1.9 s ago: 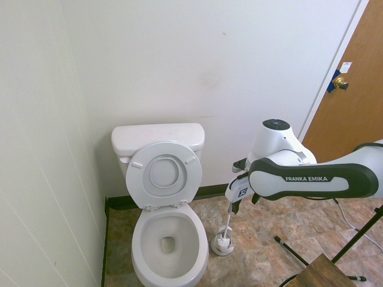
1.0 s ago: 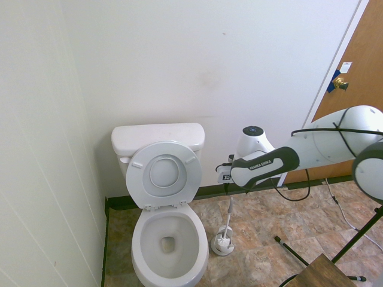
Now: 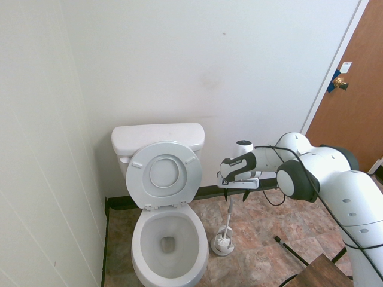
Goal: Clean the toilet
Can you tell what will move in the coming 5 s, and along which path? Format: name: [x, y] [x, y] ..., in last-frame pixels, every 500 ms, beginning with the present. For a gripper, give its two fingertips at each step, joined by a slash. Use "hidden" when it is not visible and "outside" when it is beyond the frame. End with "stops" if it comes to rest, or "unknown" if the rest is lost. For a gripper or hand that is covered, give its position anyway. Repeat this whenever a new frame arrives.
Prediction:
white toilet brush: [226, 227] [226, 227] [226, 227] [226, 227] [227, 226] [228, 226] [230, 225] [240, 217] [236, 209] [217, 207] [193, 214]
robot gripper: [227, 202]/[243, 202] [224, 207]/[240, 207] [223, 206]/[237, 206] [225, 206]/[234, 207] [229, 206]/[233, 206] [231, 208]/[234, 208] [234, 209]/[238, 209] [244, 199]/[248, 198] [241, 188]/[246, 187] [222, 186]/[227, 184] [197, 194]/[202, 193]

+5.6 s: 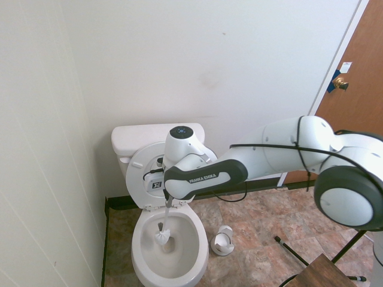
white toilet brush: [165, 223] [164, 227] [162, 232] [166, 235] [181, 236] [188, 225] [177, 222] [176, 222] [194, 201] [209, 201] [222, 209]
robot gripper: [167, 203]/[171, 203] [164, 209]/[168, 209] [160, 215]/[164, 214] [165, 220]/[169, 219] [185, 223]/[190, 222] [195, 211]/[199, 210] [182, 207]/[186, 206] [181, 205]/[185, 204] [202, 184]/[207, 183] [217, 184]/[222, 183] [230, 191]/[235, 190]

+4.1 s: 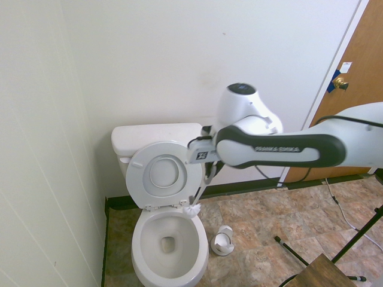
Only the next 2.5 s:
white toilet brush: [199, 195] [212, 203] [225, 211] [237, 219] [236, 223] [234, 222]
robot gripper: [208, 178]/[212, 177] [221, 186]/[225, 185] [234, 193]/[238, 192] [246, 200]/[250, 200] [242, 206]/[247, 206] [240, 205]/[244, 205]

